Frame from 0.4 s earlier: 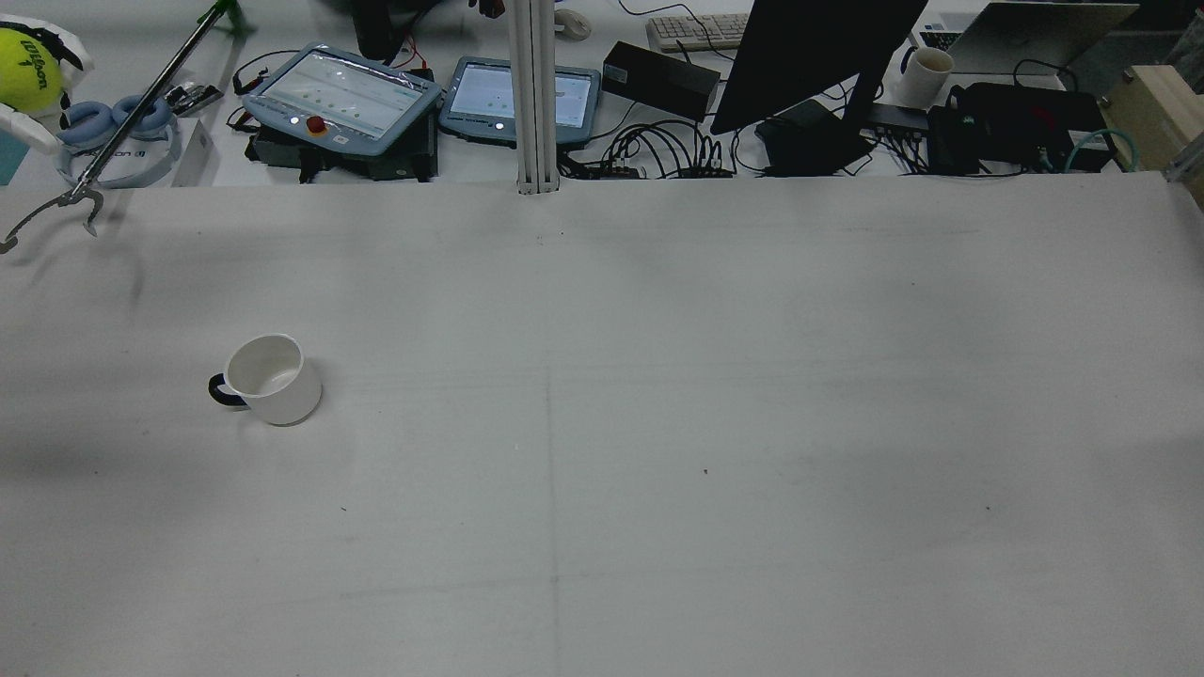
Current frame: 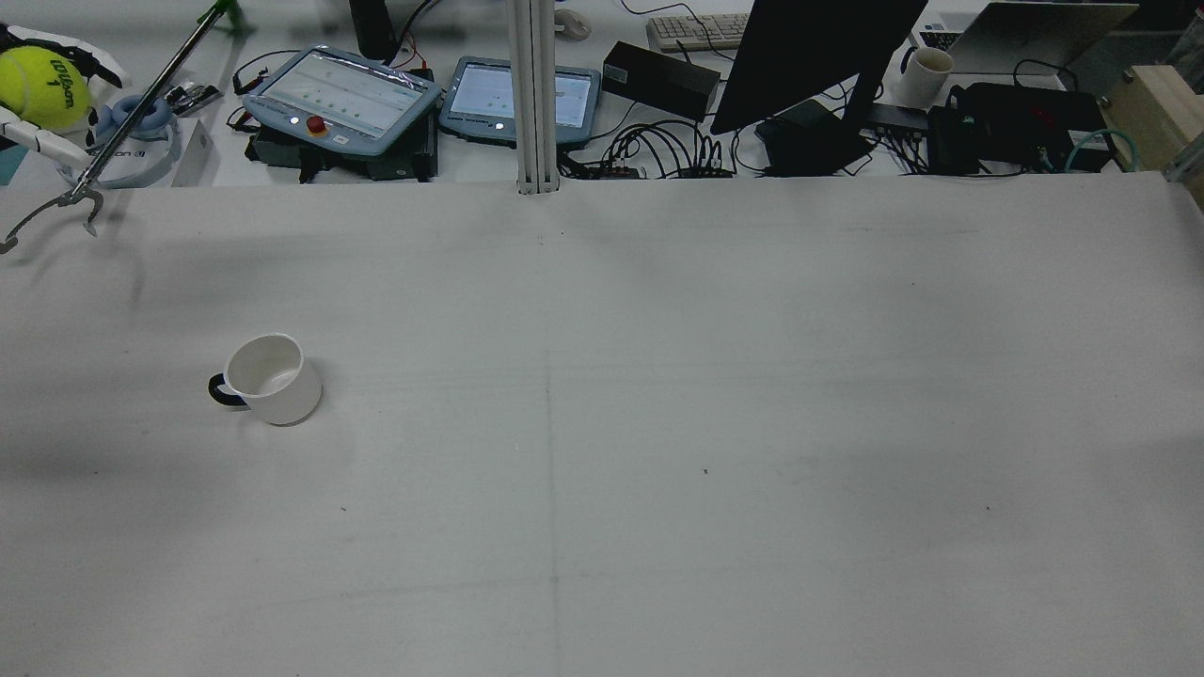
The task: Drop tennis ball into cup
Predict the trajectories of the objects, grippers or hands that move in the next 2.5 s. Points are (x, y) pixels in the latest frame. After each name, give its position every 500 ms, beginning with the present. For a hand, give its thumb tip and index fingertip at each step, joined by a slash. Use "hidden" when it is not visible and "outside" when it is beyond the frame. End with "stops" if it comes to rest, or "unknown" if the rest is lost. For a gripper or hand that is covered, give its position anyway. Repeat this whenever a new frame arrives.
yellow tennis ball: (41, 88) (155, 196) (243, 309) (269, 381) stops
black and white robot hand: (92, 160)/(126, 81) (192, 234)/(244, 187) (247, 268)/(318, 263) (231, 244)/(319, 256) (198, 177)/(281, 159) (132, 47)/(199, 15)

